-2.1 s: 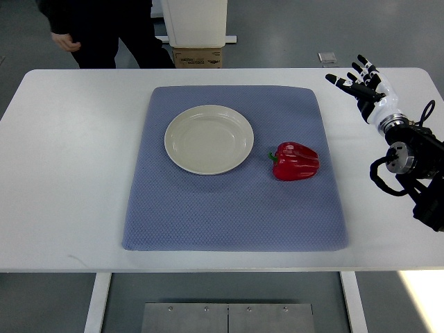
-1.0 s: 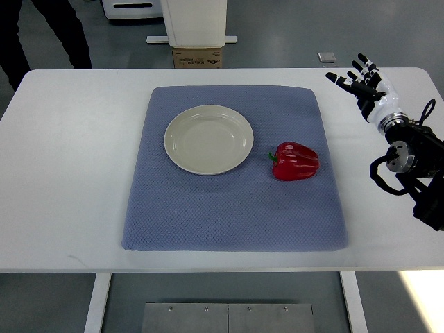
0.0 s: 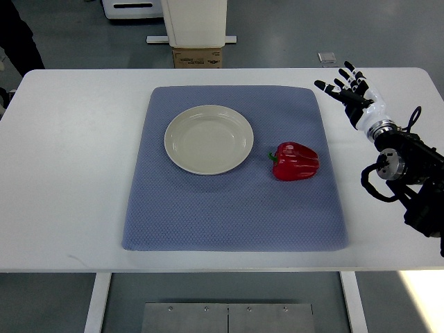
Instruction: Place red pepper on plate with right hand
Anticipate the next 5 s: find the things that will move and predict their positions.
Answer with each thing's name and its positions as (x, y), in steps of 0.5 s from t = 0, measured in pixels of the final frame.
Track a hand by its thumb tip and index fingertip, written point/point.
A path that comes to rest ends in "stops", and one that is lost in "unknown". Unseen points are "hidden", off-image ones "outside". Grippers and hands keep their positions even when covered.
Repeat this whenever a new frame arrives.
right robot hand: (316, 83)/(335, 80) (307, 80)/(321, 74) (308, 78)/(321, 70) (311, 82)/(324, 68) (306, 99)/(317, 73) (306, 143)/(308, 97) (306, 161)/(296, 106) (289, 178)/(276, 124) (294, 182)/(280, 134) (295, 181)/(279, 140) (292, 172)/(277, 135)

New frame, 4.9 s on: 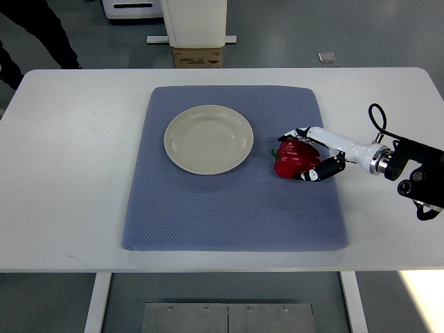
red bell pepper: (297, 159) (287, 134) (253, 125) (222, 119) (198, 121) (203, 119) (204, 124) (204, 134) (208, 144) stops
right robot hand: (294, 177)/(279, 140) (283, 153)/(271, 114) (249, 143)/(237, 104) (216, 138)/(204, 99) (191, 139)/(181, 101) (197, 136)/(189, 99) (197, 141)/(190, 104) (198, 151)/(190, 115) (202, 162)/(193, 120) (209, 153)/(207, 108) (218, 122)/(231, 90)

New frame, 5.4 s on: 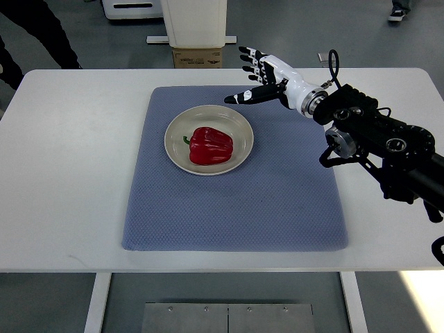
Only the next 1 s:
right robot hand: (225, 100)/(249, 77) (259, 79)/(281, 70) (285, 74)/(305, 70)

